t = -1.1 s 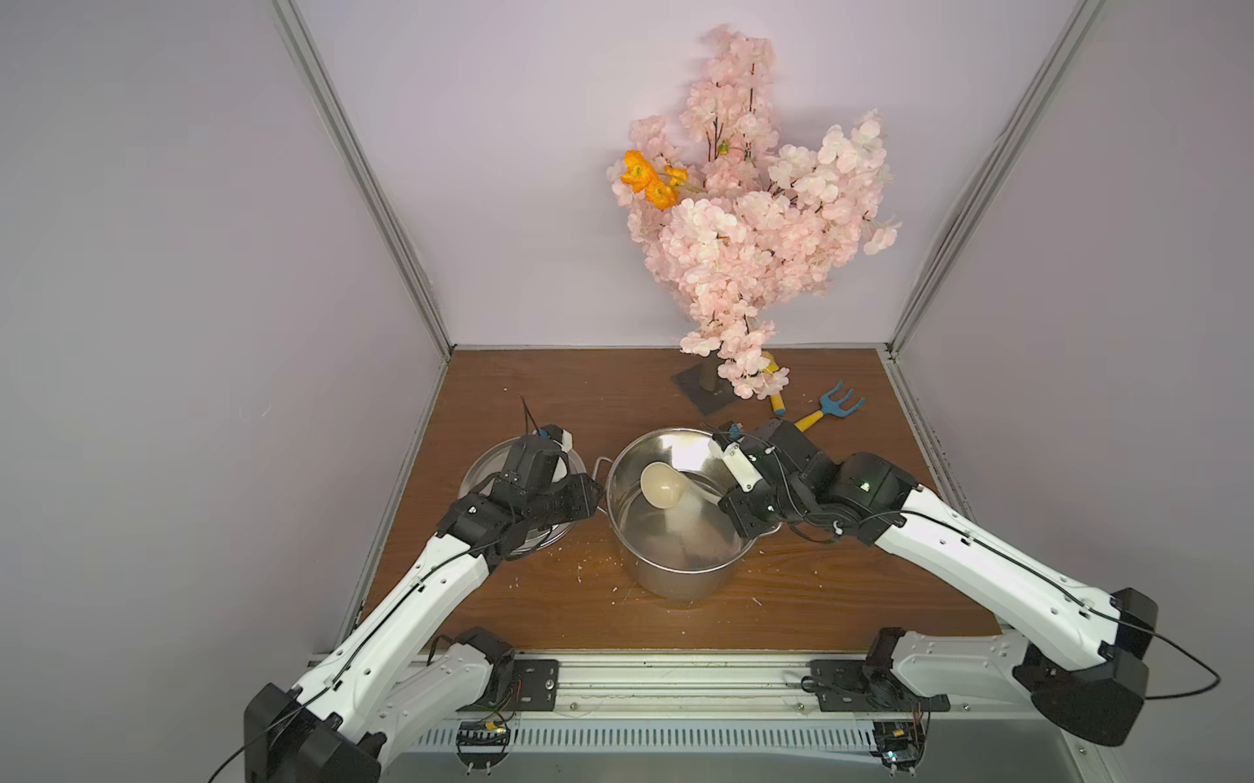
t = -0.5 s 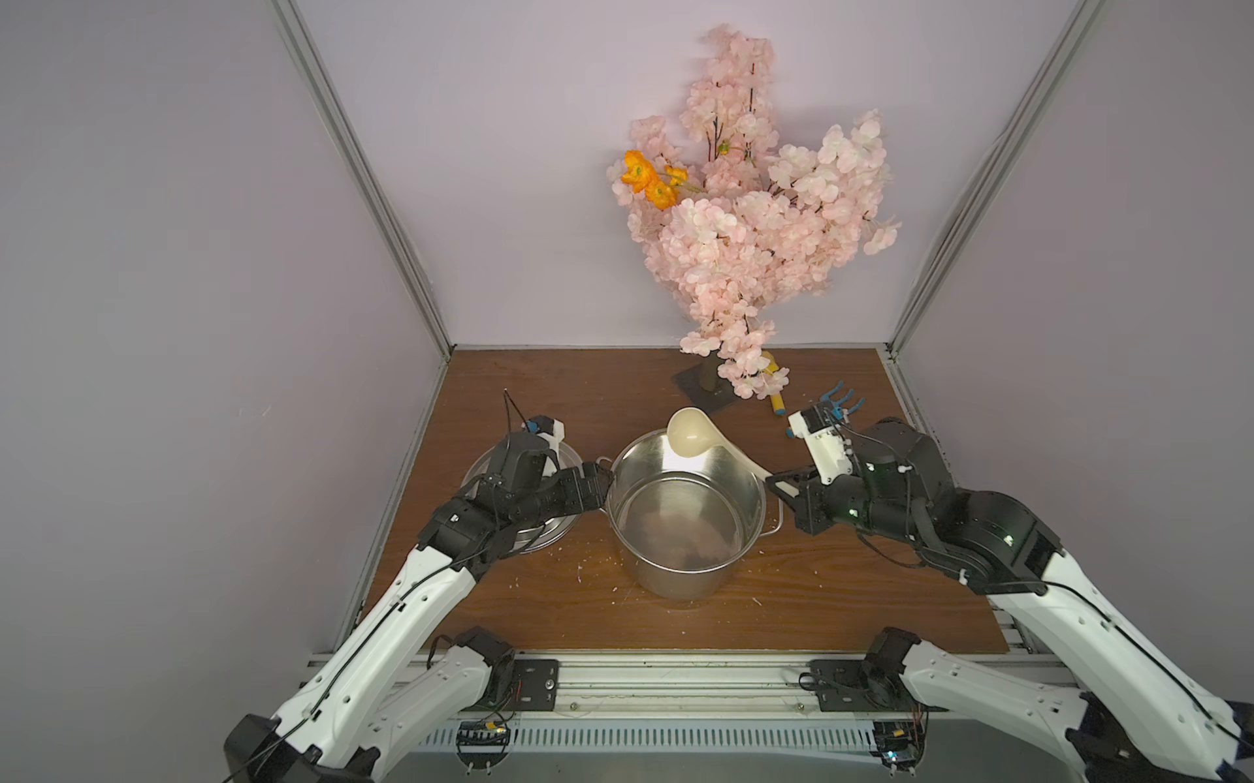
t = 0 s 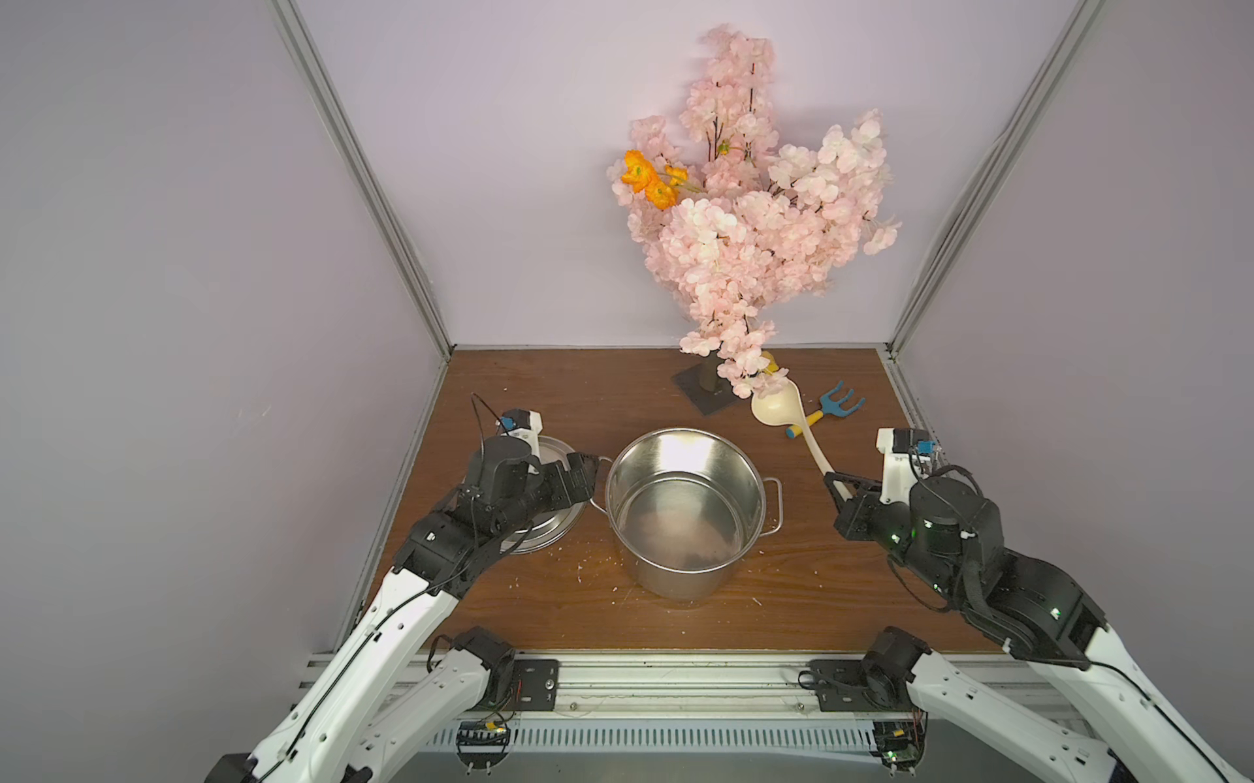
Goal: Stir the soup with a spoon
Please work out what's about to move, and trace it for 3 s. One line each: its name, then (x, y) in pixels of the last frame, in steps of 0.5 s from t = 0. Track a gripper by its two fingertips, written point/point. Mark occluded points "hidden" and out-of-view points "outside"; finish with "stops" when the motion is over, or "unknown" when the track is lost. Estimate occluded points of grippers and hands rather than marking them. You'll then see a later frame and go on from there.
cream ladle: (796, 427) (788, 454) (788, 488) (776, 505) stops
left gripper: (594, 482)/(596, 458) (572, 491)/(572, 466) (567, 500)/(562, 476) (566, 499)/(560, 476) (531, 448)/(492, 452) stops
right gripper: (827, 484)/(837, 474) (803, 497)/(813, 491) (801, 531)/(808, 519) (803, 525)/(811, 511) (843, 454)/(882, 464) (833, 450)/(888, 458) (825, 439)/(881, 444)

